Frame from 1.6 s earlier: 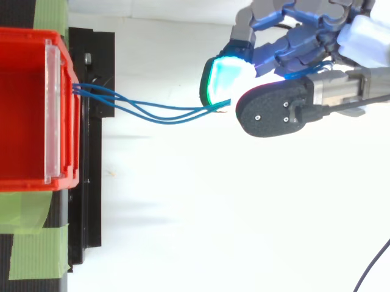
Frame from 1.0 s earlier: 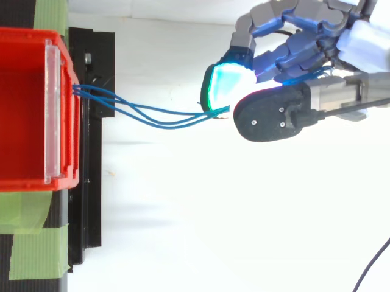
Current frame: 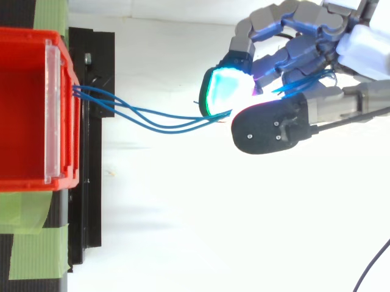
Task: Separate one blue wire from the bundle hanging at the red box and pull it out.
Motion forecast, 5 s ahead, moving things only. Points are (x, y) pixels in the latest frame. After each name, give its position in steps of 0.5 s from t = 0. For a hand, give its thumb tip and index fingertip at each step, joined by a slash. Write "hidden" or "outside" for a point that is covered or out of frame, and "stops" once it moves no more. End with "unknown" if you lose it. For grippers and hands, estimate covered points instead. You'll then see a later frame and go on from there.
bundle of blue wires: (202, 120) (202, 122) (202, 123) (202, 123) (202, 123) (202, 123) (202, 125) (202, 127) (202, 130) (201, 132) (201, 135)
robot hand: (233, 127)/(219, 117) (237, 137)/(220, 118) (240, 148)/(220, 119) (238, 141)/(221, 119) (237, 142)/(220, 119) (235, 124)/(220, 120) (234, 126)/(219, 122) (238, 140)/(219, 124) (238, 142)/(218, 128) (236, 143)/(218, 130) (234, 143)/(217, 133)

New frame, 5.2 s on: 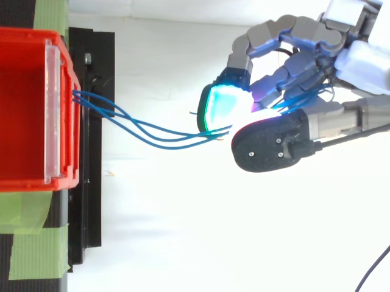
bundle of blue wires: (200, 136) (199, 141) (199, 145) (199, 145) (199, 145) (199, 146) (198, 147) (198, 149) (198, 149) (198, 150) (197, 153)
robot hand: (233, 144)/(217, 134) (236, 159)/(217, 139) (239, 172)/(218, 142) (240, 171)/(218, 142) (238, 160)/(218, 143) (235, 159)/(218, 144) (237, 169)/(218, 144) (240, 179)/(219, 144) (240, 180)/(219, 144) (239, 175)/(218, 146) (237, 171)/(216, 149)

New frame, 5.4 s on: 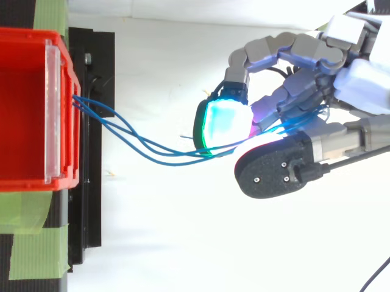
robot hand: (236, 167)/(214, 151) (237, 173)/(215, 152) (237, 179)/(216, 153) (240, 183)/(218, 152) (235, 174)/(218, 153) (236, 170)/(219, 153) (238, 167)/(221, 153) (238, 166)/(221, 153) (238, 164)/(222, 153) (238, 163)/(222, 153) (239, 170)/(221, 154)

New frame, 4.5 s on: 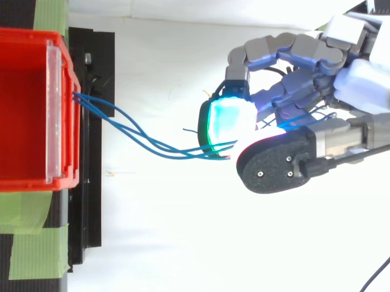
robot hand: (238, 163)/(222, 153) (239, 170)/(221, 154) (240, 176)/(221, 155) (241, 183)/(220, 156) (239, 183)/(219, 157) (236, 183)/(218, 157) (236, 181)/(218, 158) (237, 177)/(218, 158) (238, 174)/(218, 158) (239, 169)/(218, 158) (234, 165)/(218, 158)

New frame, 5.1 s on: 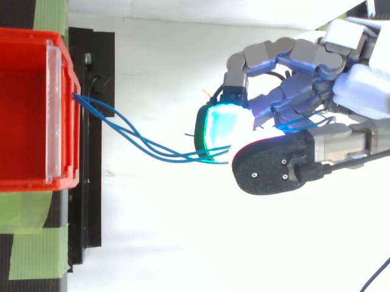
robot hand: (233, 165)/(218, 158) (235, 180)/(218, 159) (238, 183)/(218, 159) (239, 175)/(219, 160) (239, 179)/(220, 161) (239, 185)/(220, 161) (238, 177)/(219, 161) (238, 170)/(218, 161) (236, 168)/(217, 161) (234, 177)/(215, 160) (237, 179)/(214, 160)

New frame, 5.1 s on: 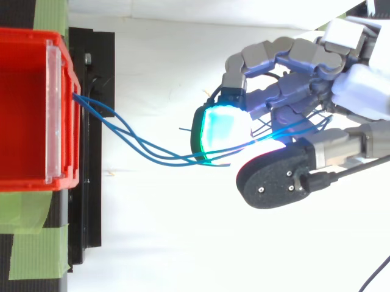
robot hand: (238, 178)/(214, 160) (236, 169)/(214, 160) (234, 171)/(214, 160) (232, 173)/(214, 160) (234, 182)/(216, 160) (235, 181)/(217, 160) (237, 165)/(217, 160) (237, 159)/(218, 160) (234, 157)/(218, 160) stops

